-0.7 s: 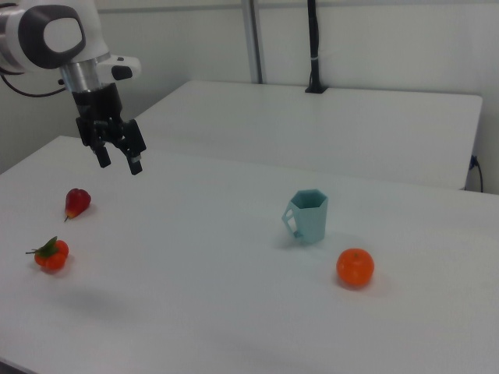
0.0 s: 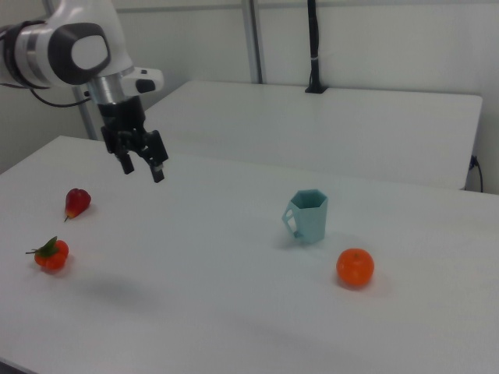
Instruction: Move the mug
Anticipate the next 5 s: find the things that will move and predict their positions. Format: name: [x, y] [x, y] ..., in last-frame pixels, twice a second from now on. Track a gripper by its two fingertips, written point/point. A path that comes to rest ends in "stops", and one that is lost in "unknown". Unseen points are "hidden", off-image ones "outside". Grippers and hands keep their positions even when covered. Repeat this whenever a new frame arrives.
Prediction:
light blue hexagonal mug: [307, 217] [307, 217] [307, 217] [307, 217] [300, 211] [293, 204] [280, 202] [232, 221] [185, 240] [165, 249] [164, 250]
robot gripper: [129, 171]/[159, 180] [205, 180]/[228, 197] [250, 195]/[269, 215] [272, 215]/[291, 234] [272, 213]/[286, 227] [271, 211]/[280, 219] [262, 211]/[268, 215] [214, 227]/[222, 233] [166, 244]/[176, 250] [139, 229]/[155, 236] [126, 194]/[151, 200]

